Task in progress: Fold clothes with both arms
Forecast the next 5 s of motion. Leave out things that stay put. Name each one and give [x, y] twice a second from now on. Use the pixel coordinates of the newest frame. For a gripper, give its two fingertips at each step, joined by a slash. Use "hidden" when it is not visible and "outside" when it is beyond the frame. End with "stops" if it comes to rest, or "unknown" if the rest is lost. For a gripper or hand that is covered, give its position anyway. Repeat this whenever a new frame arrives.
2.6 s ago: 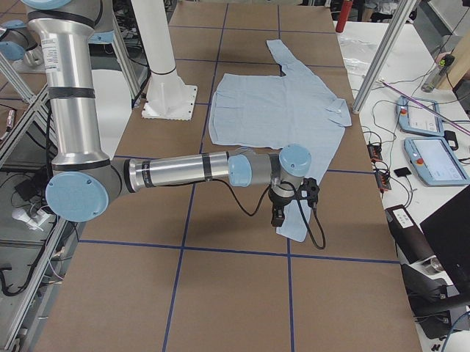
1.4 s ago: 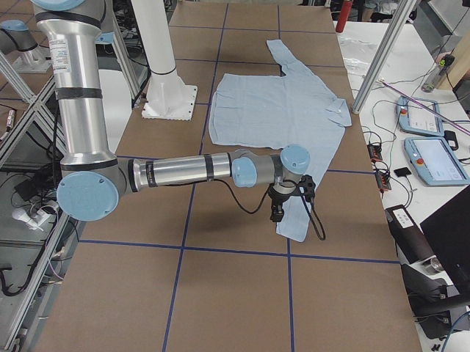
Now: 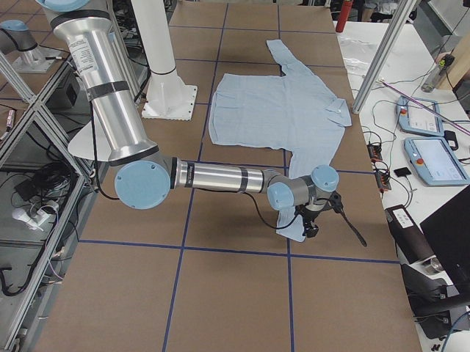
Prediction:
light blue shirt: [283, 121] [283, 121] [283, 121] [283, 121] [283, 121] [283, 121] [283, 120] [283, 118] [282, 116] [280, 113] [279, 111]
robot's right gripper: [297, 216]/[305, 235] [299, 222]/[307, 239] [297, 228]/[304, 245] [297, 233]/[302, 244] [298, 235]/[303, 244] [301, 239]/[301, 239] [301, 218]/[301, 218] [298, 182]/[298, 182] [299, 137]/[299, 137] [303, 103]/[303, 103] [301, 84]/[301, 84]

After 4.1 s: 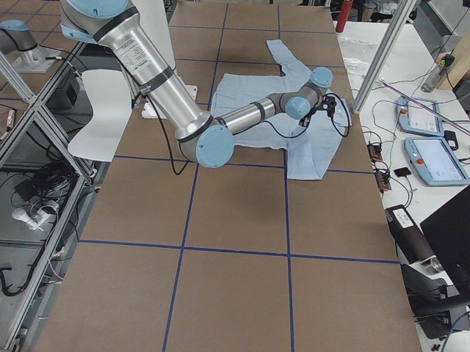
robot's left gripper: outside/[271, 4] outside/[271, 3] outside/[270, 3] outside/[269, 3] outside/[269, 3] [273, 0]/[271, 4] [280, 8]/[279, 12] [279, 26]/[280, 30] [268, 35]/[269, 39] [265, 39]/[266, 42] [265, 40]/[265, 42]
robot's right gripper: [300, 127]/[300, 127] [304, 97]/[304, 97] [301, 81]/[301, 81] [300, 75]/[300, 75] [300, 75]/[300, 76] [298, 71]/[297, 75] [298, 70]/[296, 78] [293, 84]/[291, 92] [291, 92]/[289, 101] stops

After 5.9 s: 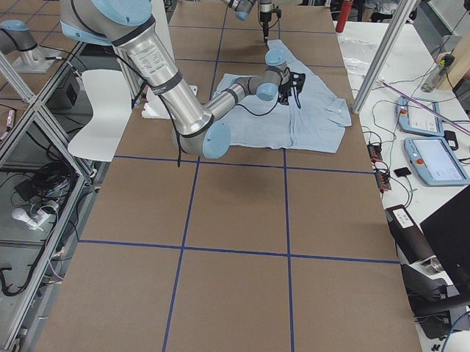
robot's left gripper: [265, 40]/[265, 43] [266, 40]/[267, 42] [266, 40]/[267, 42] [266, 40]/[267, 42] [266, 40]/[266, 42] [266, 41]/[266, 41] [268, 41]/[268, 41] [290, 44]/[290, 44] [299, 66]/[299, 66] [301, 91]/[301, 91] [296, 100]/[296, 100]
robot's right gripper: [290, 96]/[287, 104] [289, 96]/[287, 105] [289, 97]/[287, 105] [289, 97]/[286, 105] [289, 98]/[286, 106] [289, 99]/[286, 107] [288, 98]/[286, 106] [290, 105]/[287, 114] [293, 124]/[290, 133] [290, 132]/[288, 141] [290, 133]/[287, 143]

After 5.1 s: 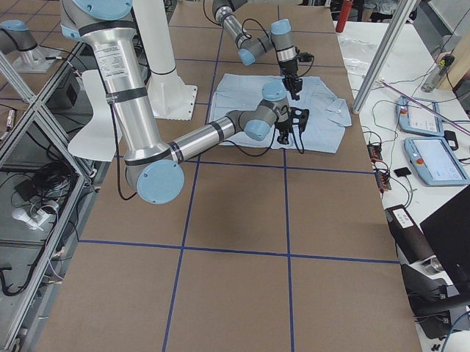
robot's left gripper: [296, 101]/[296, 101] [290, 94]/[298, 95] [277, 78]/[283, 77] [272, 73]/[277, 72] [272, 72]/[277, 72] [271, 73]/[276, 73] [270, 73]/[276, 73] [270, 73]/[275, 73] [262, 74]/[267, 74] [234, 75]/[238, 79] [225, 74]/[229, 80]
robot's right gripper: [290, 133]/[287, 143] [286, 129]/[283, 141] [259, 121]/[254, 132] [231, 130]/[223, 139] [223, 135]/[215, 143] [221, 137]/[214, 145] [220, 138]/[214, 145] [218, 141]/[216, 143] [217, 141]/[217, 141] stops

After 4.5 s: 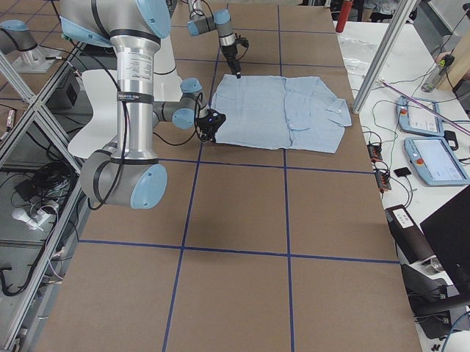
light blue shirt: [278, 113] [278, 113] [278, 113] [276, 113] [270, 111] [269, 111] [275, 111] [281, 111] [286, 112] [290, 114] [292, 114]
robot's left gripper: [232, 75]/[237, 79] [225, 74]/[229, 80] [223, 74]/[227, 79] [224, 78]/[224, 78] [219, 70]/[219, 70] [209, 65]/[209, 65] [223, 57]/[223, 57] [245, 49]/[245, 49] [260, 46]/[260, 46] [281, 56]/[281, 56] [294, 64]/[294, 64]
robot's right gripper: [214, 142]/[214, 142] [214, 142]/[214, 142] [214, 142]/[214, 142] [214, 142]/[214, 142] [211, 140]/[211, 140] [200, 134]/[200, 134] [219, 118]/[219, 118] [242, 109]/[242, 109] [265, 109]/[265, 109] [287, 117]/[287, 117] [301, 126]/[301, 126]

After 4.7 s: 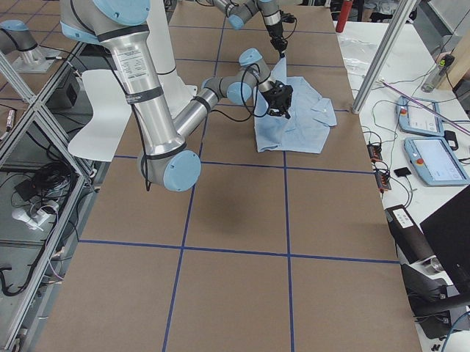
robot's left gripper: [286, 60]/[286, 60] [296, 66]/[296, 66] [300, 71]/[300, 71] stops
robot's right gripper: [292, 120]/[292, 120] [307, 129]/[307, 129] [315, 133]/[315, 133] [317, 139]/[317, 139] [317, 142]/[317, 142] [319, 136]/[314, 140] [293, 137]/[287, 143] [276, 142]/[269, 149] [271, 141]/[261, 151] [267, 143]/[257, 153] [266, 146]/[258, 154]

